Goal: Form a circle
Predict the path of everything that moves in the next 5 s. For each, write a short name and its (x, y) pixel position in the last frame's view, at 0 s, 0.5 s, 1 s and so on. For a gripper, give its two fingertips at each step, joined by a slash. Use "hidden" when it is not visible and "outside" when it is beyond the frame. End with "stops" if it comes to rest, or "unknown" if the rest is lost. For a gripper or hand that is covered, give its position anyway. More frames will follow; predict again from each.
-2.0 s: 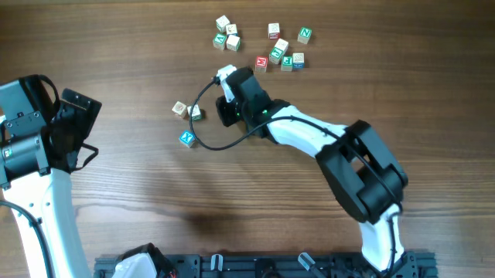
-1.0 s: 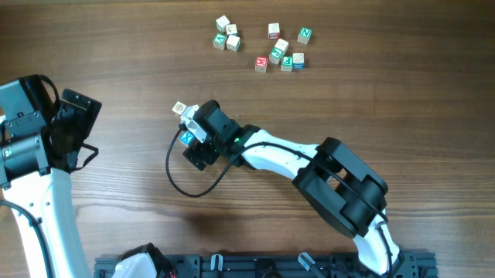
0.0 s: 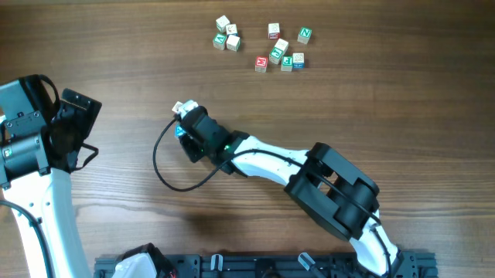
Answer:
robot's right gripper: (182, 139)/(193, 131) (180, 141)/(180, 141) (177, 149)/(177, 149) (176, 140)/(176, 140) (172, 134)/(172, 134) (174, 136)/(174, 136) (164, 129)/(186, 116) (202, 105)/(224, 96) (213, 118)/(213, 118) (201, 126)/(201, 126) (195, 125)/(195, 124)

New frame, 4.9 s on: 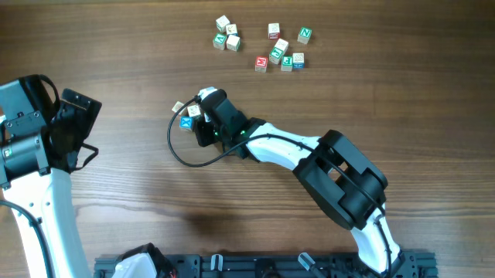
robot's right gripper: (197, 125)/(197, 125) (192, 124)/(192, 124) (190, 123)/(190, 123) (195, 124)/(195, 124) (193, 120)/(193, 120) (194, 122)/(194, 122) (193, 123)/(193, 123) (200, 126)/(200, 125) (205, 120)/(205, 120) (207, 105)/(207, 105) (230, 87)/(234, 86)

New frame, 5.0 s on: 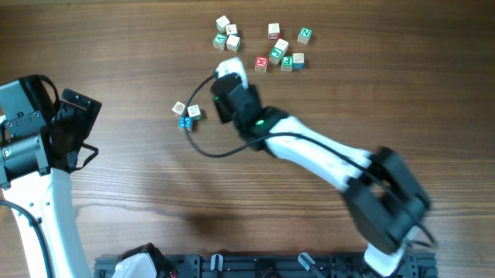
robot's left gripper: (69, 146)/(89, 105) (69, 146)/(89, 105) (69, 146)/(89, 105) (69, 146)/(89, 105) (69, 146)/(89, 105) (70, 146)/(89, 105) (70, 146)/(89, 105) (69, 146)/(89, 105) (77, 143)/(99, 103) (97, 159)/(127, 129) (121, 157)/(146, 140)
robot's right gripper: (230, 87)/(234, 86) (317, 51)/(367, 52) (406, 84)/(467, 98) (395, 69)/(448, 73) (378, 133)/(429, 126) (360, 137)/(406, 131) (352, 143)/(394, 139) stops

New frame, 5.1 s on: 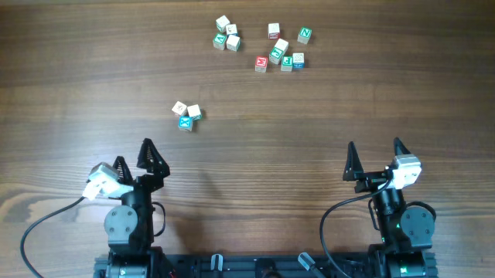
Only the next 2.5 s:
robot's left gripper: (121, 157)/(147, 140) (131, 149)/(170, 145) (133, 148)/(172, 145) stops

